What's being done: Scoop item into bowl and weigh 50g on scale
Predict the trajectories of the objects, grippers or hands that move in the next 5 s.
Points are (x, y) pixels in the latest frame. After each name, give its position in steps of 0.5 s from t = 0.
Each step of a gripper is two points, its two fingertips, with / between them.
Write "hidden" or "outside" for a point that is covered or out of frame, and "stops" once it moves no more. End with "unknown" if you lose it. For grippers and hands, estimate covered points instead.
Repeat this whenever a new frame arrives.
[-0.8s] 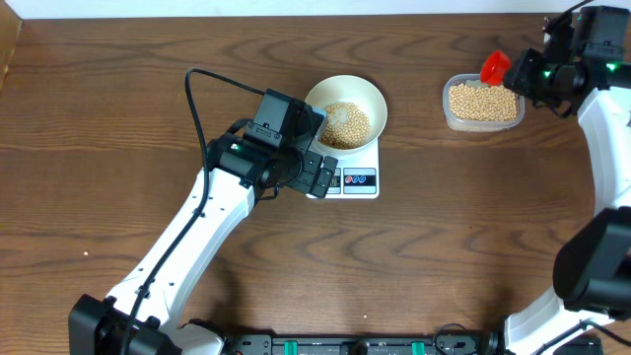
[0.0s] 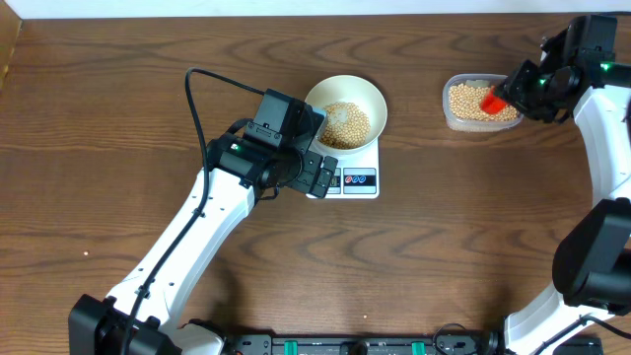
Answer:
red plastic scoop: (497, 101) (492, 105) (488, 109) stops
robot's right gripper: (496, 89)/(509, 99) (490, 96)/(510, 111) (489, 119)/(517, 136) (498, 108)/(530, 121) (522, 87)/(578, 104) (535, 65)/(599, 74) (520, 106)/(591, 102) (508, 179)/(579, 174) (498, 189)/(565, 185) (485, 188)/(545, 186) (485, 195)/(541, 199)

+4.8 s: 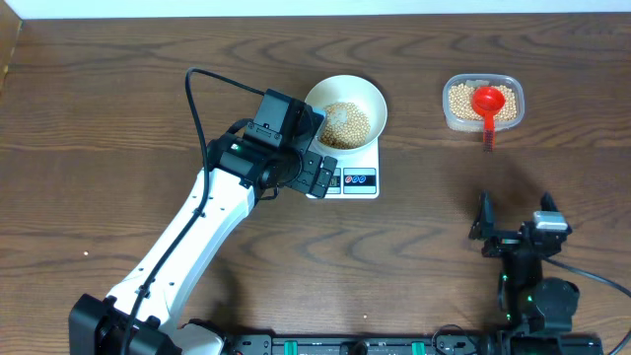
robot's left gripper: (288, 156)/(330, 174) (288, 156)/(330, 174) (288, 156)/(330, 174) (288, 156)/(330, 174) (286, 159)/(329, 178) (233, 152)/(286, 171) (142, 167)/(205, 164) (149, 192)/(207, 186) (163, 202)/(217, 199) stops

